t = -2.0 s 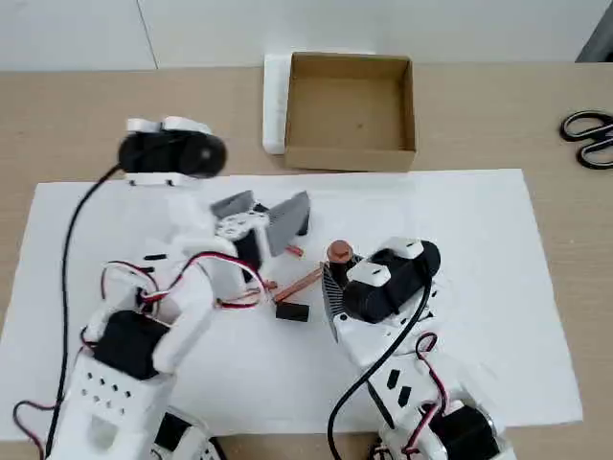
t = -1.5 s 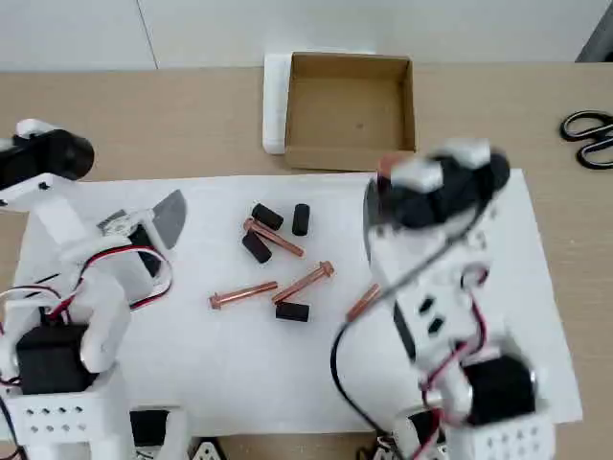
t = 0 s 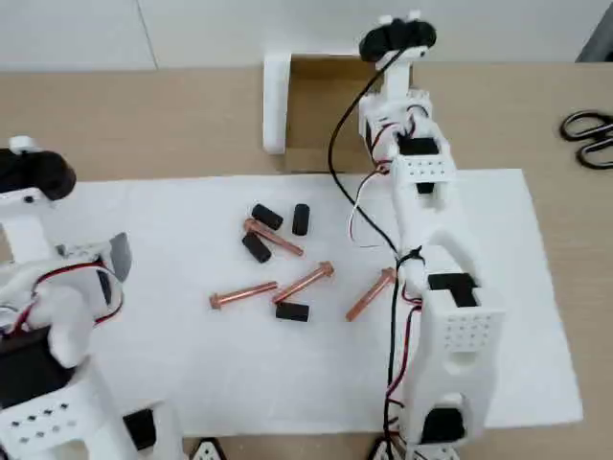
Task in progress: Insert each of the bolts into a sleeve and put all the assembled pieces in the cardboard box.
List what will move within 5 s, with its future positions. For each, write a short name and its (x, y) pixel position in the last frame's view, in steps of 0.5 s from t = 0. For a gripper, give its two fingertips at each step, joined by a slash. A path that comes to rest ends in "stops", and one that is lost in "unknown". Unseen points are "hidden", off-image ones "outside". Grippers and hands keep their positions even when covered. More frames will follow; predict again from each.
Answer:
copper bolt: (372, 293) (372, 293) (372, 293) (372, 293) (372, 293) (372, 293) (372, 293) (372, 293) (367, 291) (360, 287) hidden
left gripper: (62, 246)/(125, 233) (62, 246)/(125, 233) (62, 246)/(125, 233) (126, 235)/(187, 237) (225, 240)/(271, 250) (315, 252)/(351, 275) (342, 267)/(372, 292) (357, 273)/(383, 296) (362, 273)/(382, 288) (352, 272)/(363, 281) (347, 250)/(359, 260)
right gripper: (383, 129)/(404, 127) (383, 103)/(418, 102) (441, 153)/(481, 153) (414, 204)/(450, 204) (482, 230)/(512, 240) (549, 246)/(572, 265) (558, 253)/(579, 273) stops

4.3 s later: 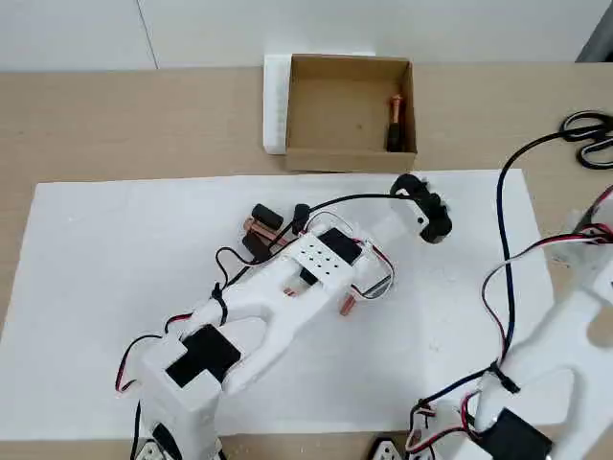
copper bolt: (360, 287) hidden hidden (250, 150) (207, 199) (160, 241) (194, 259) (200, 268) (198, 261) hidden hidden
left gripper: (359, 276)/(371, 286) (340, 265)/(351, 275) (358, 228)/(371, 238) (269, 150)/(286, 156) (201, 185)/(217, 188) (152, 236)/(167, 237) (189, 244)/(204, 246) (193, 253)/(209, 255) (192, 246)/(208, 249) (141, 257)/(152, 256) (77, 273)/(83, 268)
right gripper: (557, 255)/(578, 275) (557, 255)/(578, 275) (557, 255)/(578, 275) (541, 243)/(565, 262) (517, 241)/(544, 256) (499, 241)/(528, 255) (494, 240)/(523, 254) (493, 240)/(522, 254) (493, 240)/(522, 254) (439, 259)/(467, 262) (370, 283)/(398, 272)

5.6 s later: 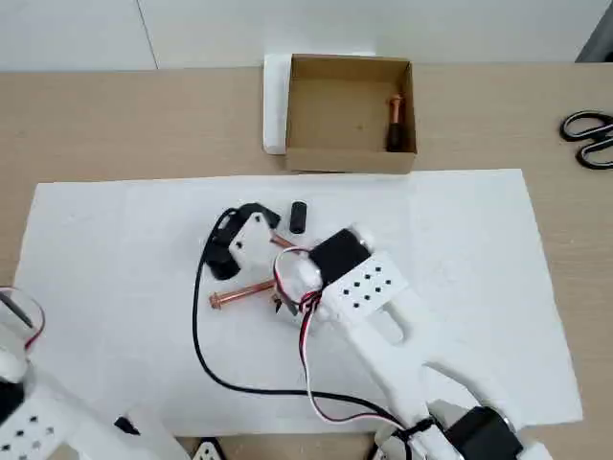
copper bolt: hidden hidden hidden hidden hidden hidden (26, 309) (32, 303) (75, 267) (126, 258) (170, 243)
black sleeve: (292, 310) hidden hidden hidden hidden hidden hidden (353, 225) (374, 220) (383, 212) (372, 223)
left gripper: (0, 292)/(0, 282) (0, 317)/(0, 305) (0, 316)/(0, 305) (0, 316)/(0, 305) (0, 316)/(0, 305) (0, 316)/(0, 305) (6, 310)/(16, 298) (16, 299)/(33, 288) (56, 259)/(79, 253) (107, 248)/(132, 244) (153, 230)/(177, 229)
right gripper: (288, 312)/(316, 285) (287, 326)/(315, 296) (281, 330)/(307, 298) (281, 326)/(305, 296) (292, 324)/(306, 296) (294, 320)/(303, 300) (309, 301)/(321, 286) (339, 250)/(357, 240) (364, 229)/(386, 223) (370, 225)/(395, 219) (359, 235)/(385, 228)

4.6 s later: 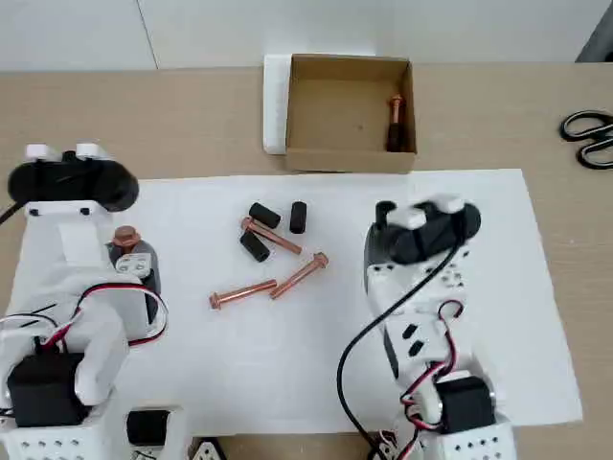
copper bolt: (133, 258) (180, 240) (226, 221) (273, 203) (295, 188) (315, 195) (315, 195) (319, 199) (325, 204) (322, 206) (317, 208)
black sleeve: (386, 215) (369, 225) (352, 234) (334, 244) (334, 244) (335, 244) (331, 246) (328, 250) stops
left gripper: (115, 247)/(140, 244) (162, 226)/(186, 225) (209, 204)/(232, 205) (257, 182)/(279, 185) (279, 164)/(301, 166) (299, 171)/(321, 173) (300, 171)/(322, 173) (304, 174)/(326, 176) (310, 178)/(332, 181) (308, 180)/(330, 183) (301, 183)/(324, 186)
right gripper: (373, 228)/(398, 221) (356, 237)/(382, 229) (339, 246)/(365, 237) (322, 255)/(348, 244) (322, 255)/(348, 244) (322, 255)/(348, 244) (319, 257)/(344, 246) (317, 261)/(341, 248) stops

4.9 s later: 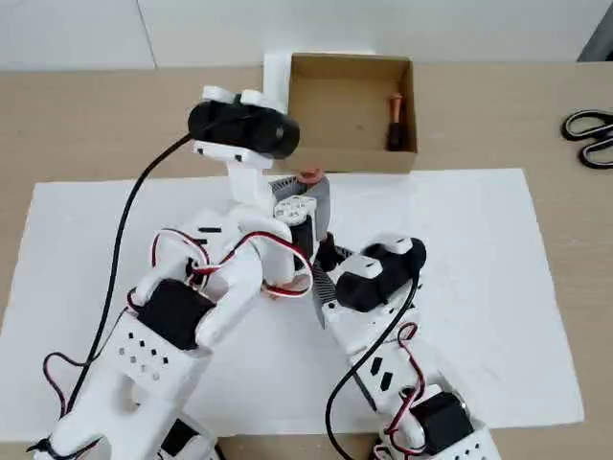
copper bolt: (317, 206) (319, 216) (321, 226) (323, 235) (325, 243) (326, 252) (344, 257) (393, 229) hidden hidden hidden
black sleeve: (327, 249) hidden hidden hidden hidden (327, 252) (344, 254) (393, 225) hidden hidden hidden
left gripper: (301, 180)/(324, 183) (304, 193)/(327, 197) (307, 206)/(330, 211) (304, 211)/(329, 216) (293, 203)/(325, 207) (282, 195)/(320, 198) (183, 202)/(227, 201) (32, 246)/(58, 235) (17, 262)/(44, 252) stops
right gripper: (315, 261)/(340, 249) (315, 261)/(340, 250) (314, 262)/(339, 250) (314, 262)/(339, 250) (315, 261)/(340, 250) (315, 260)/(340, 249) (333, 261)/(357, 251) (379, 237)/(405, 228) (372, 103)/(396, 97) (355, 77)/(377, 73) (363, 93)/(384, 90)

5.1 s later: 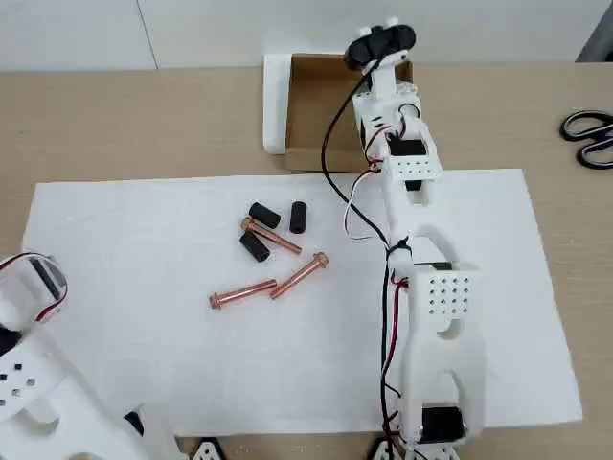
left gripper: (17, 264)/(44, 254) (17, 264)/(44, 254) (17, 264)/(44, 254) (17, 264)/(44, 254) (21, 266)/(49, 259) (23, 266)/(51, 260) (41, 261)/(70, 255) stops
right gripper: (365, 97)/(385, 94) (358, 90)/(382, 86) (352, 83)/(380, 79) (345, 77)/(377, 71) (315, 145)/(349, 139) (289, 174)/(321, 168) (292, 179)/(324, 174) (286, 193)/(317, 188) (279, 207)/(310, 202) (278, 216)/(306, 210) (285, 217)/(306, 212)

